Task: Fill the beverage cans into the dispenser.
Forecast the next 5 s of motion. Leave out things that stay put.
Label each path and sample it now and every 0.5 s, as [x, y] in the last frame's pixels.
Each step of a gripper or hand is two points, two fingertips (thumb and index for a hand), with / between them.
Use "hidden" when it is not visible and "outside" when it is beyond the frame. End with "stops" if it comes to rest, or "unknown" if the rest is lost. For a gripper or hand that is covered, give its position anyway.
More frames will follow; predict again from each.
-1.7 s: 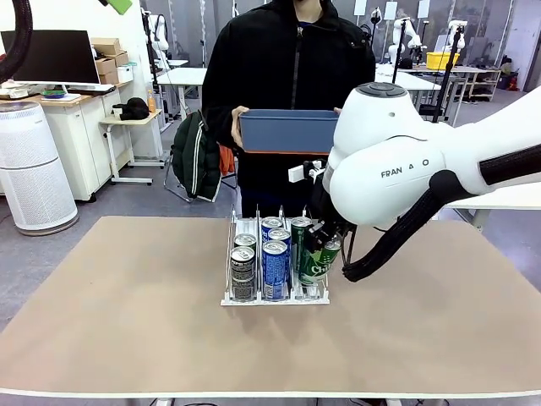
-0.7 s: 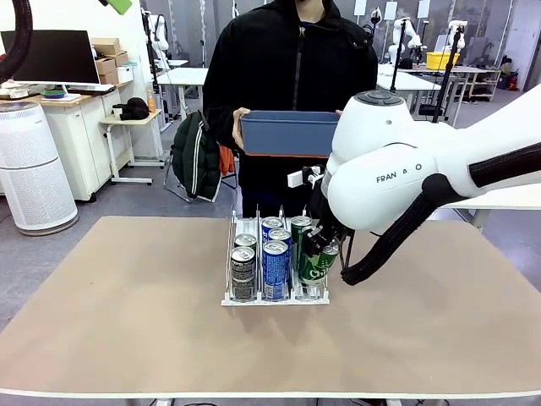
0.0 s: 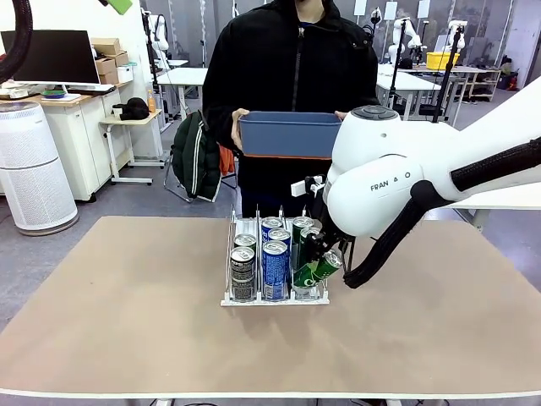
green beverage can: [318, 269] [318, 269] [318, 269] [318, 269] [318, 269] [318, 269] [318, 268] [315, 268] [312, 269] [309, 270] [307, 271]
robot's right gripper: [340, 255]/[312, 269] [337, 237]/[305, 250] [346, 244]/[312, 253] [347, 257]/[313, 261] [340, 266]/[309, 267] [331, 266]/[307, 266] [332, 263]/[313, 265] [324, 261]/[309, 265] [323, 256]/[302, 264] [325, 236]/[298, 246] [328, 218]/[294, 225]

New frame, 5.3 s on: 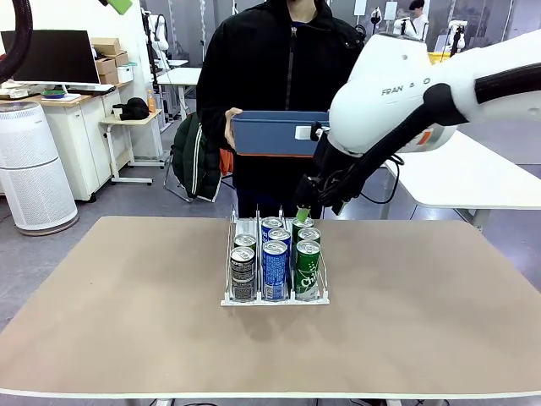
black beverage can: hidden hidden hidden hidden hidden hidden hidden hidden [271, 129] [264, 103] [258, 78]
hand on the left: [242, 111]/[235, 144] [243, 111]/[235, 145] [243, 111]/[235, 145] [243, 111]/[236, 145] [244, 113]/[238, 147] [243, 113]/[237, 147] [243, 113]/[236, 147] [252, 116]/[253, 130] [258, 115]/[267, 113] [254, 94]/[264, 97] [250, 73]/[261, 82]
robot's right gripper: [334, 214]/[300, 220] [333, 216]/[300, 221] [334, 207]/[301, 212] [362, 138]/[333, 141] [397, 65]/[375, 63] [413, 16]/[394, 6] [418, 18]/[399, 7] stops

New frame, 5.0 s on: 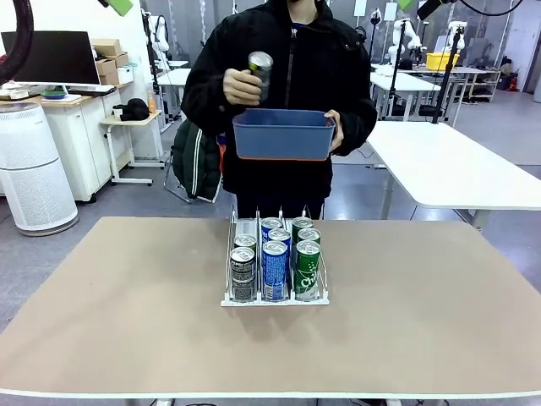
black beverage can: [258, 78] [194, 80] [197, 85] [197, 91] [193, 98] [191, 100] stops
hand on the left: [250, 73]/[261, 82] [207, 70]/[184, 87] [209, 74]/[187, 93] [210, 79]/[188, 100] [206, 85]/[183, 107] [205, 87]/[181, 109] stops
robot's left gripper: [127, 10]/[113, 2] [127, 10]/[113, 2] [127, 10]/[113, 2] [127, 10]/[113, 2] [127, 10]/[113, 2] [156, 28]/[136, 23] [179, 73]/[157, 65] [186, 86]/[165, 78] [189, 93]/[168, 87] [192, 97]/[173, 90] [194, 99]/[179, 93]

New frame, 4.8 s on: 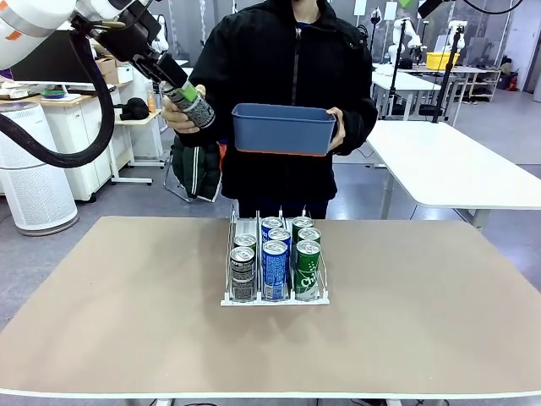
black beverage can: [188, 101] [189, 104] [187, 106] [187, 106] [187, 106] [187, 106] [187, 106] [191, 110] [202, 146] [211, 182] [212, 199]
hand on the left: [202, 87]/[178, 109] [202, 90]/[178, 113] [200, 92]/[176, 114] [200, 92]/[176, 114] [216, 94]/[183, 144] [227, 110]/[229, 149] [230, 110]/[241, 144] stops
robot's left gripper: [194, 98]/[178, 91] [191, 100]/[178, 95] [189, 101]/[176, 95] [189, 101]/[176, 95] [189, 102]/[176, 96] [189, 102]/[176, 96] [189, 102]/[176, 96] [191, 104]/[178, 98] [207, 146]/[192, 135] [219, 197]/[207, 182] [218, 195]/[206, 181]

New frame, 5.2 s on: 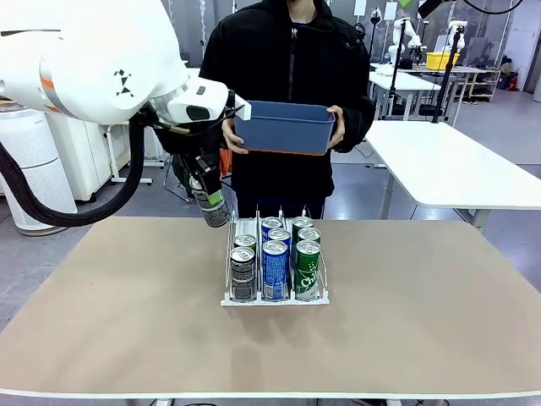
black beverage can: [210, 200] [223, 231] [231, 268] [236, 272] [234, 263] [242, 258] [245, 260] [244, 269] [243, 272] stops
black beverage can: [243, 274] [243, 274] [243, 274] [244, 272] [246, 266] [245, 255] [246, 253] [246, 257] stops
black beverage can: [245, 261] [245, 261] [245, 261] [245, 259] [245, 253] [244, 245] [244, 243] [244, 245] stops
robot's left gripper: [215, 198]/[204, 184] [230, 232]/[217, 214] [239, 278]/[228, 258] [240, 276]/[229, 258] [240, 264]/[228, 247] [250, 257]/[238, 242] [253, 261]/[241, 246] [251, 269]/[240, 254] [251, 272]/[238, 254] [254, 260]/[235, 239] [257, 251]/[234, 226]

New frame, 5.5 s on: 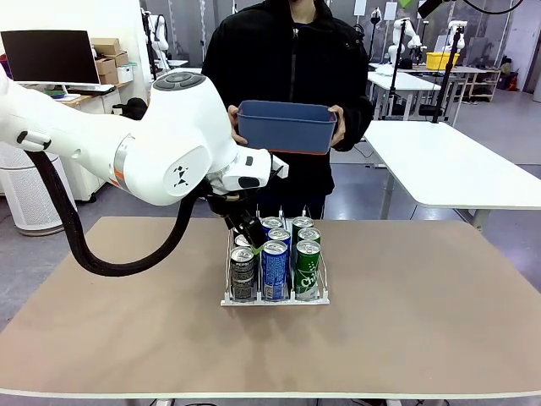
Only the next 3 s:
robot's left gripper: [258, 250]/[235, 226] [255, 250]/[232, 226] [216, 217]/[199, 192] [144, 113]/[133, 90] [127, 27]/[113, 13] [130, 11]/outside [129, 11]/outside

